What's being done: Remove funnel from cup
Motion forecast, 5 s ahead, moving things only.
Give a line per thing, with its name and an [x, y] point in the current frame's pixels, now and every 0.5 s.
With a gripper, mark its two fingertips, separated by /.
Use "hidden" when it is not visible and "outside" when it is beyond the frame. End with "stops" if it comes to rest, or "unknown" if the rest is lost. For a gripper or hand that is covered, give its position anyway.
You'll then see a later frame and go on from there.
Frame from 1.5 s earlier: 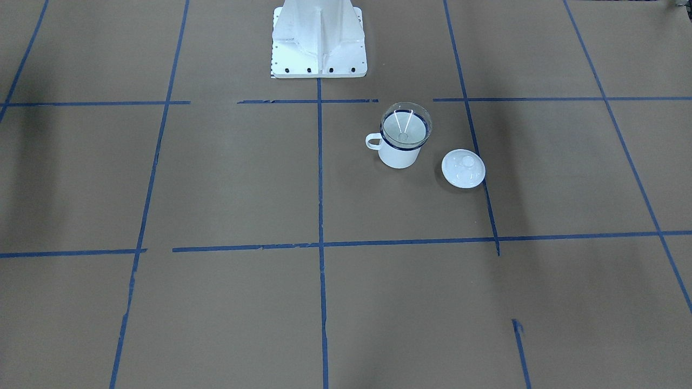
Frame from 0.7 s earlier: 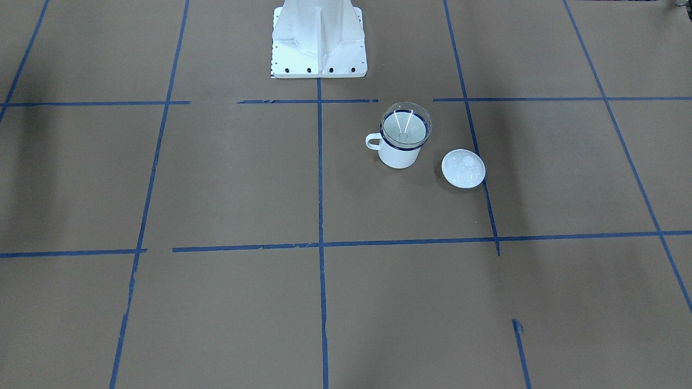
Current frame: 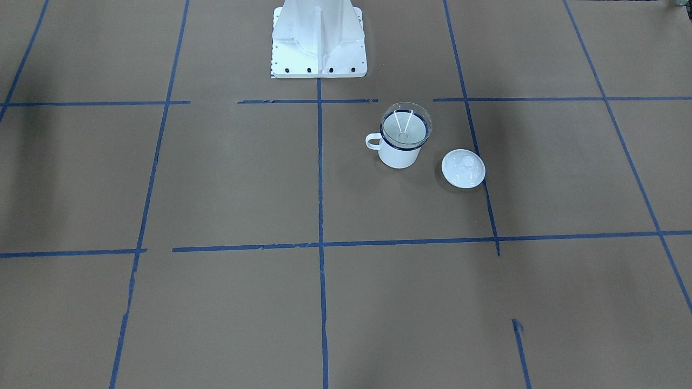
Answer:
robot's left gripper: outside outside outside/[680, 109] [611, 113]/[561, 107] [485, 109]/[440, 108] [431, 112]/[389, 110] [410, 129]/[371, 128] [406, 133]/[370, 133] [400, 134]/[378, 134] [396, 133]/[380, 133] [385, 129]/[383, 129]

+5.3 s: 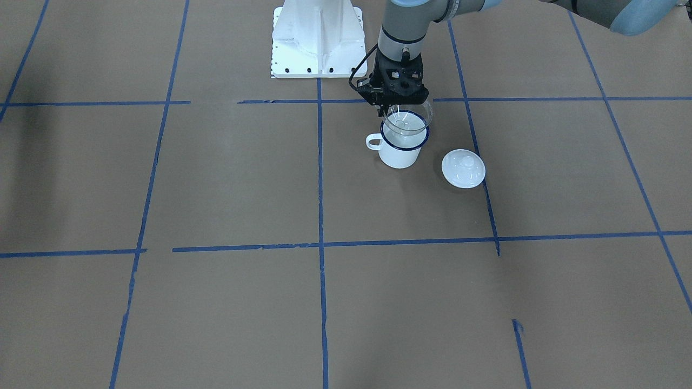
clear funnel: [407, 119] [415, 129] [423, 139] [429, 175] [433, 234] [449, 261] [463, 280] [469, 284] [470, 277] stops
robot's left gripper: [384, 117]/[382, 117] [402, 98]/[400, 98] [406, 116]/[404, 116] [414, 175]/[412, 175] [432, 243]/[432, 244] [454, 274]/[454, 275] [469, 288]/[469, 289] [475, 292]/[475, 293] [474, 280]/[475, 295] [477, 269]/[471, 286] [476, 236]/[457, 253]

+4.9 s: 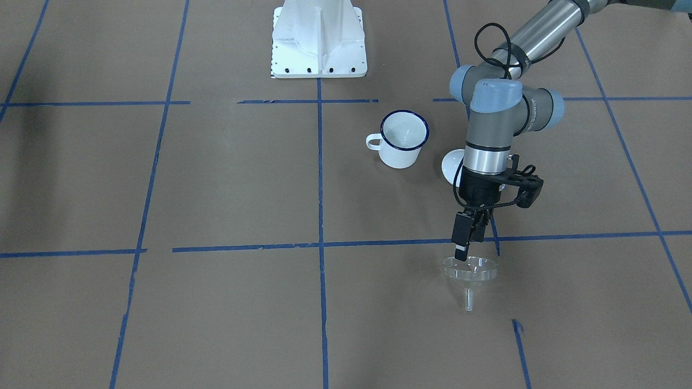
white round lid: [463, 169] [463, 169] [463, 169] [463, 169] [463, 169] [463, 169] [463, 169] [462, 168] [462, 162] [478, 141] [456, 123]
robot's left gripper: [478, 244]/[462, 261] [475, 203]/[447, 218] [500, 175]/[465, 184] [499, 167]/[465, 174] [491, 164]/[457, 171] [487, 167]/[457, 173] [482, 166]/[456, 171] [478, 165]/[456, 169] [472, 162]/[459, 165] [490, 142]/[476, 145] [480, 112]/[465, 116]

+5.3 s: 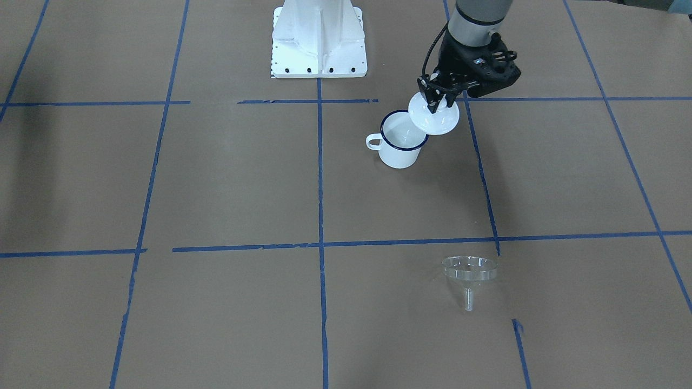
white round lid: [434, 112] [410, 118] [407, 123] [406, 126] stops
robot's left gripper: [446, 107]/[432, 112] [420, 113]/[407, 118] [419, 118]/[406, 124] [418, 119]/[405, 125] [428, 114]/[395, 127] [451, 120]/[413, 129] [539, 148]/[492, 148] [664, 177]/[615, 172] outside outside outside

